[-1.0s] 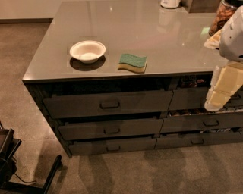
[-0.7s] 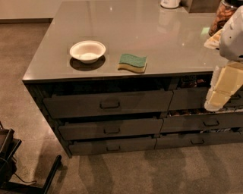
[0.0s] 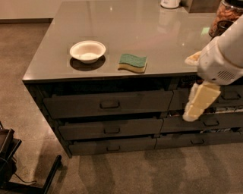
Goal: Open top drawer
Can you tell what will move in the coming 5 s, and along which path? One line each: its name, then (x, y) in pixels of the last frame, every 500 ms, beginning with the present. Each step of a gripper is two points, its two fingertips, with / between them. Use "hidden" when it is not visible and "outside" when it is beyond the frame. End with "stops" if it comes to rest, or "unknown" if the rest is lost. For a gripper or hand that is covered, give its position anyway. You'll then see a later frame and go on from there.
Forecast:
robot gripper: (186, 62)/(188, 119) (171, 72)/(171, 124) (164, 79)/(163, 128) (155, 82)/(157, 129) (147, 84)/(151, 128) (143, 85)/(147, 126) (141, 85)/(145, 125) (139, 87)/(142, 124) (138, 89)/(141, 125) (138, 90)/(140, 123) (137, 90)/(139, 116)

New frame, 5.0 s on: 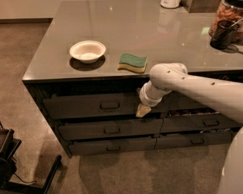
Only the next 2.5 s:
dark gray drawer: (108, 105) (108, 107) (108, 108) (108, 109) (108, 110) (108, 112)
robot gripper: (137, 90)/(139, 116) (137, 92)/(137, 110) (137, 94)/(137, 108) (138, 94)/(137, 109) (138, 95)/(137, 110) (138, 97)/(141, 125)

